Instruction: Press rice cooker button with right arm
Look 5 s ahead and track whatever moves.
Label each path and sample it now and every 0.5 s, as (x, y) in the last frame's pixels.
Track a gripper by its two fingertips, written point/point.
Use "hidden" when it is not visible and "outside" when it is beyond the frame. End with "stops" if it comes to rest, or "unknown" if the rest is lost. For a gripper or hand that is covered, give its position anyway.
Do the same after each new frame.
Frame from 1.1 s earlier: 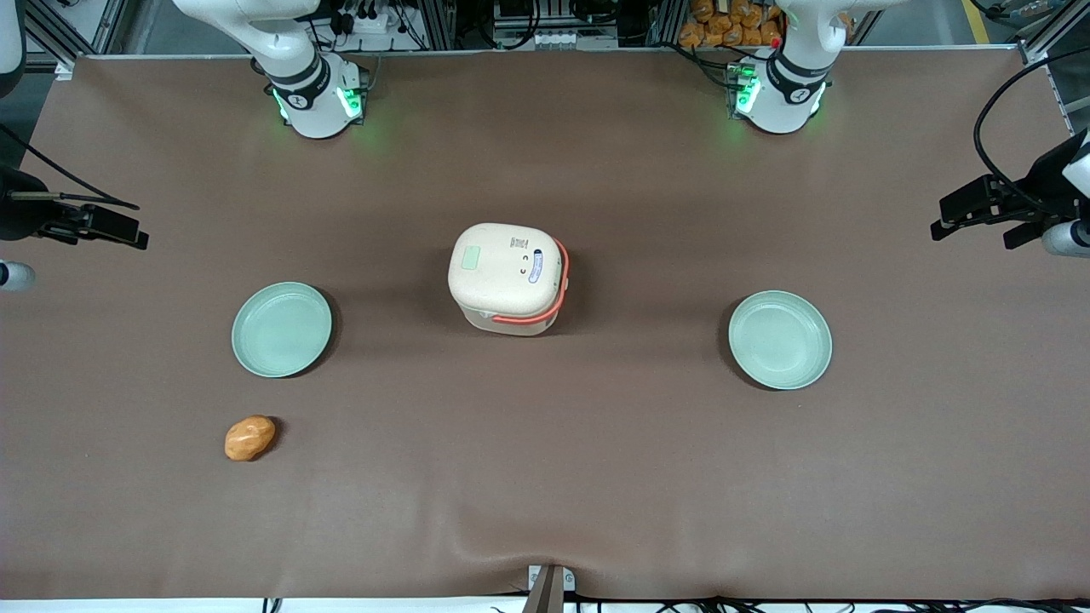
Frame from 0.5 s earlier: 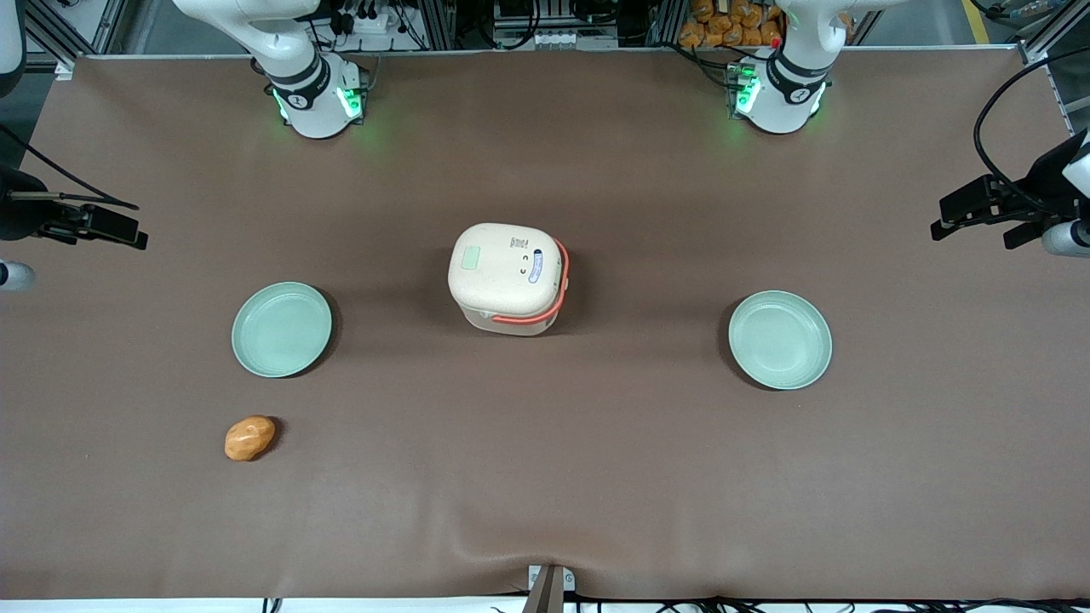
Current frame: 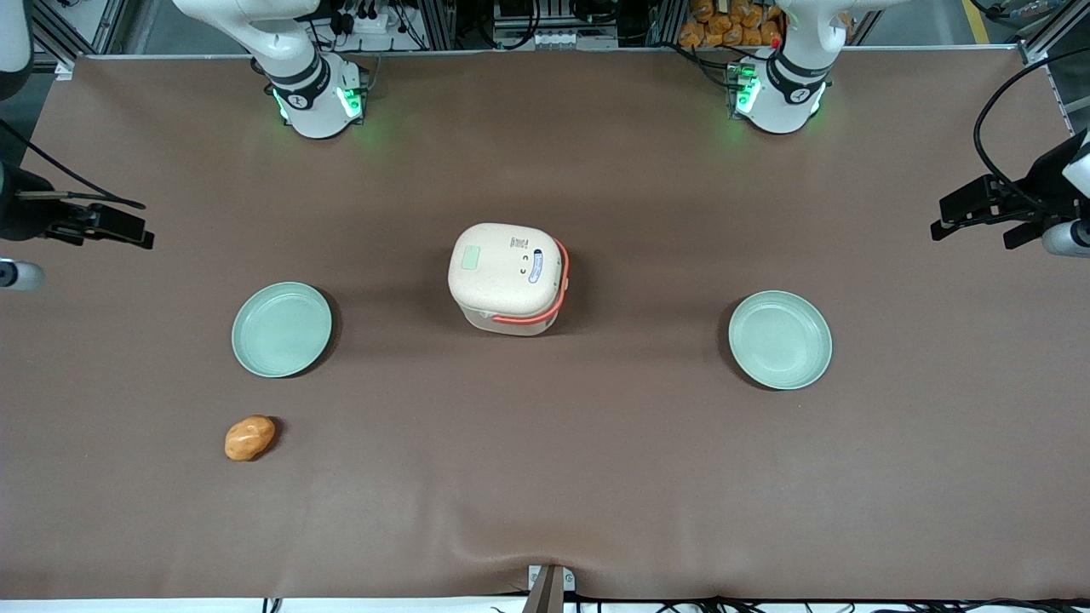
left gripper: (152, 247)/(153, 235) (253, 237)/(253, 225) (360, 247)/(364, 237) (449, 258)/(453, 249) (476, 271)/(479, 262) (479, 267)/(481, 258) (479, 266)/(481, 258) (477, 267)/(479, 259) (476, 267)/(478, 258) (460, 271)/(462, 261) (375, 269)/(377, 259)

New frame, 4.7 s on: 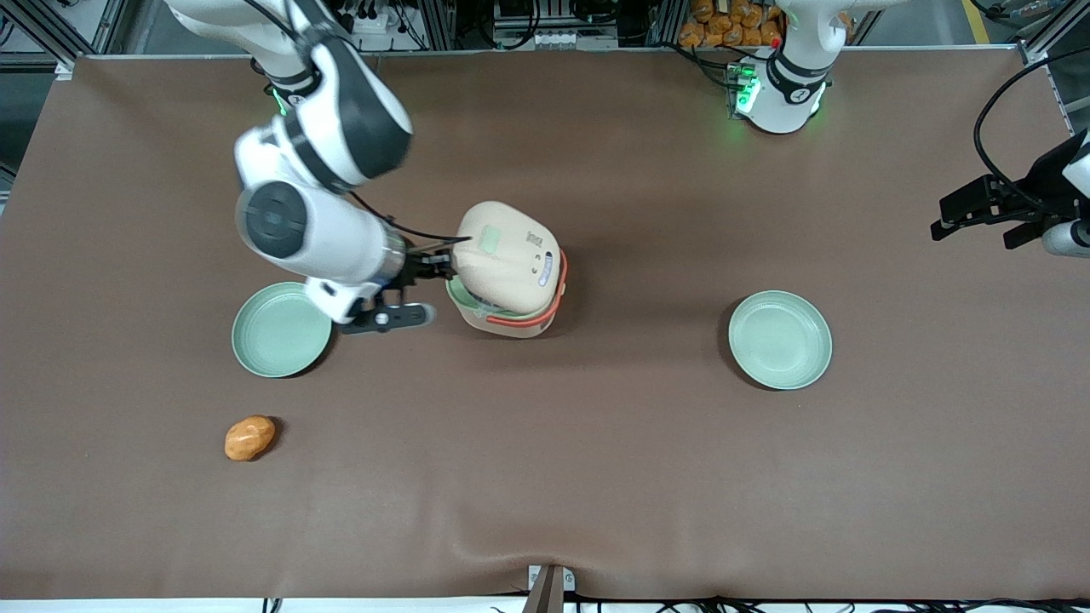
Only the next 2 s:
left gripper: (451, 274)/(453, 264) (338, 267)/(340, 256) (224, 260)/(227, 248) (167, 254)/(170, 242) (145, 250)/(146, 238)

